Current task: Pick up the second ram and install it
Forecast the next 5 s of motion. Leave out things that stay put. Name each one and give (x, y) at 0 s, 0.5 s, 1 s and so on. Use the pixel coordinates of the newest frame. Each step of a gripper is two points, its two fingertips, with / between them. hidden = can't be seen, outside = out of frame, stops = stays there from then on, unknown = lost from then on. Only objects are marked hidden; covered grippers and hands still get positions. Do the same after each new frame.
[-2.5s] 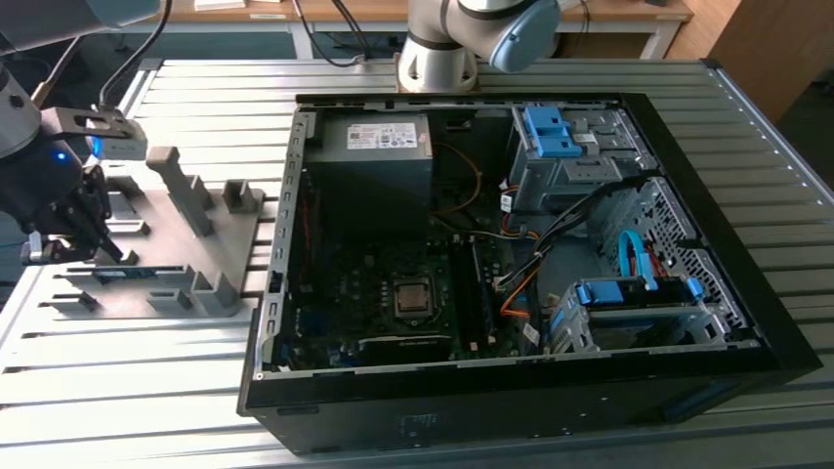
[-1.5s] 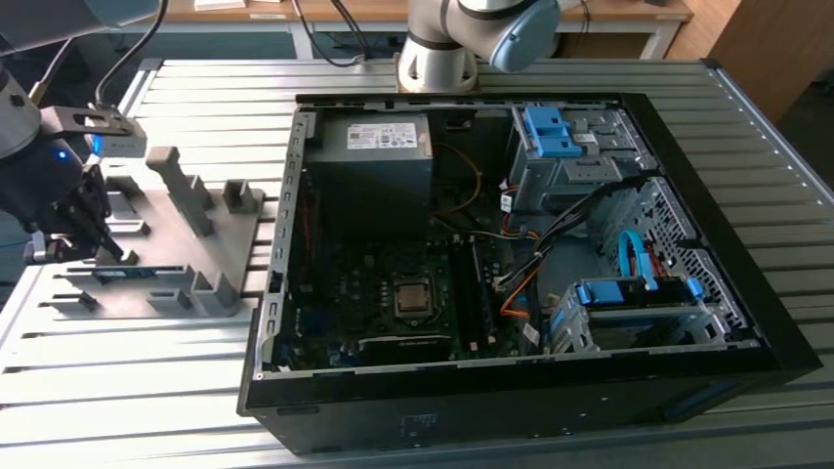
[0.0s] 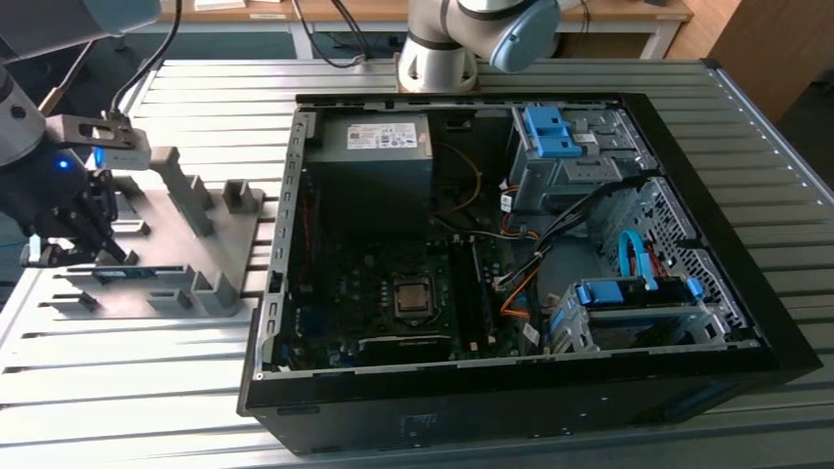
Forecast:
gripper: (114, 263)/(114, 263) (114, 263)/(114, 263) (117, 258)/(112, 268) (119, 252)/(108, 274) (122, 253)/(110, 277) (126, 257)/(115, 280) (130, 261)/(119, 284) (133, 265)/(123, 287) (134, 266)/(124, 288) (133, 267)/(125, 287) (130, 275)/(129, 280)

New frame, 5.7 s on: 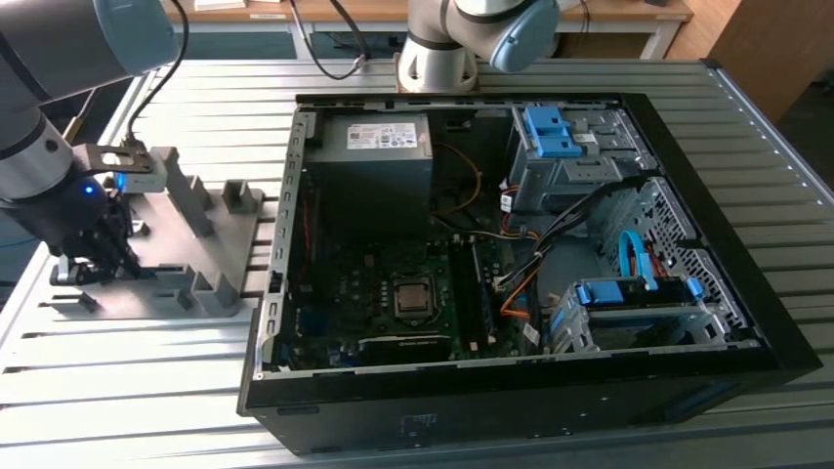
green RAM stick: (126, 274) (126, 274) (125, 272) (121, 267) (117, 262) (113, 257) (109, 252) (105, 248) (101, 245) (97, 241) (94, 236)
gripper: (130, 276)/(129, 279) (130, 276)/(129, 279) (130, 276)/(129, 278) (126, 271)/(125, 274) (120, 265)/(119, 268) (115, 259)/(114, 262) (111, 255)/(110, 258) (107, 251)/(106, 254) (104, 248)/(102, 250) (101, 244)/(99, 247) (97, 240)/(95, 243)

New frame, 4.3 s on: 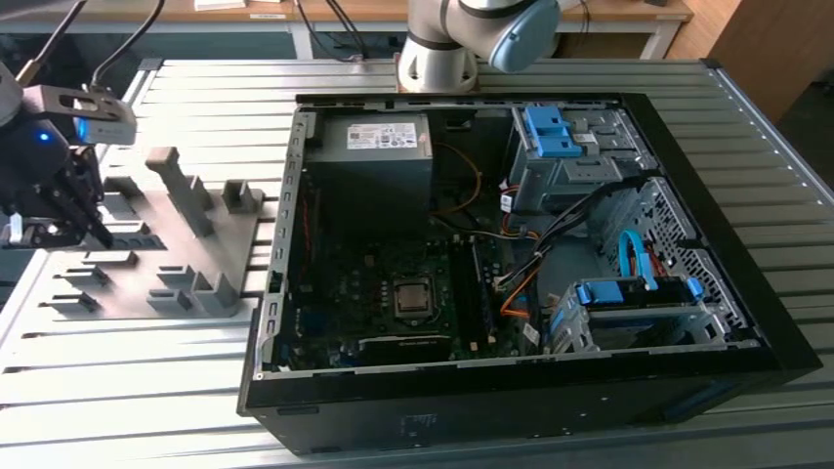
green RAM stick: (99, 242) (95, 238) (91, 234) (88, 230) (83, 225) (79, 221) (74, 217) (69, 213) (65, 207) (60, 202) (55, 197)
gripper: (102, 246)/(101, 249) (98, 242)/(97, 244) (95, 238)/(93, 241) (91, 234)/(89, 237) (86, 229)/(85, 232) (82, 224)/(81, 227) (78, 220)/(77, 223) (74, 215)/(72, 218) (69, 211)/(68, 214) (64, 205)/(62, 208) (59, 200)/(57, 203)

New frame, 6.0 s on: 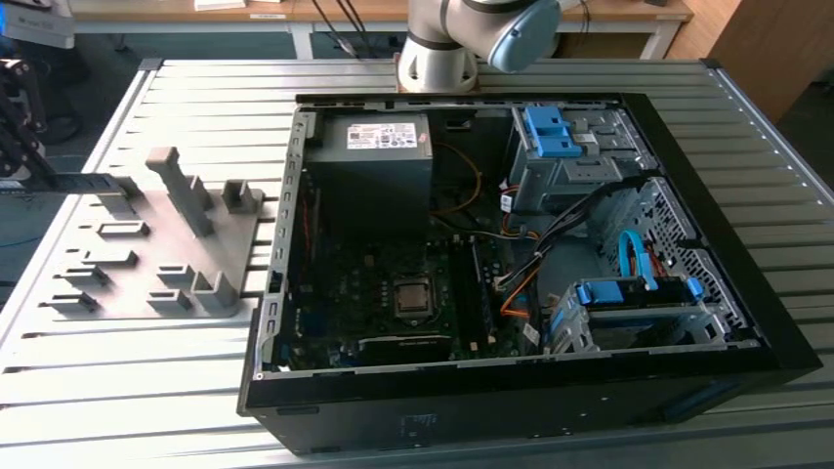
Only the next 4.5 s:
green RAM stick: (43, 184) (38, 178) (31, 172) (27, 166) (22, 160) (17, 154) (12, 148) (8, 142) (3, 136) (0, 130)
gripper: (48, 188)/(46, 191) (43, 182)/(41, 185) (37, 176)/(35, 179) (31, 170)/(29, 173) (26, 164)/(24, 167) (21, 158)/(18, 161) (15, 152)/(13, 155) (10, 147)/(8, 150) (4, 141)/(2, 144) outside

